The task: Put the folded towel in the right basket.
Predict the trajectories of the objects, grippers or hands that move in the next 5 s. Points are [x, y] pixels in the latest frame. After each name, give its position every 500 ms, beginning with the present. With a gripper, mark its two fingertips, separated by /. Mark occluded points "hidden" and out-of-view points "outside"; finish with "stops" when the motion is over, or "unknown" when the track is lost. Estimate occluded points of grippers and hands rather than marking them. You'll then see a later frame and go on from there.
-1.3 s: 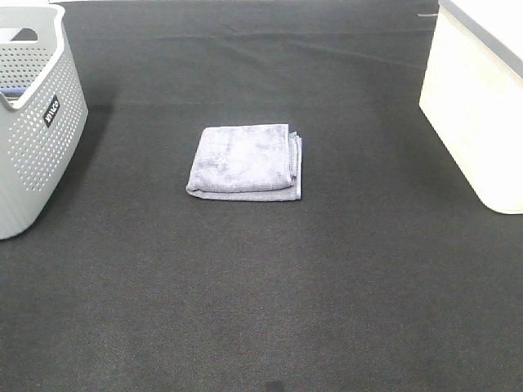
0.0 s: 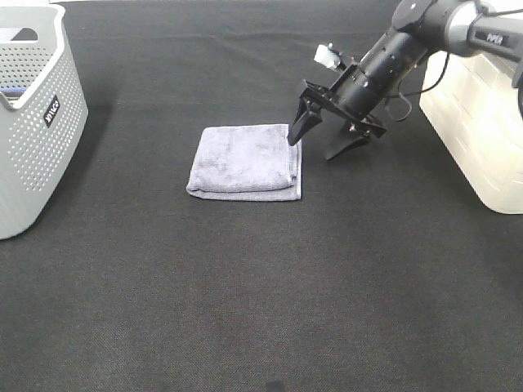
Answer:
folded lavender-grey towel: [246, 163] [246, 163] [246, 163] [253, 150] [299, 87] [403, 18] [482, 2] hidden hidden hidden hidden
black robot gripper: [291, 145]/[326, 159] [282, 156]/[315, 171] [264, 159]/[301, 171] [272, 138]/[288, 143] outside outside outside outside outside outside outside

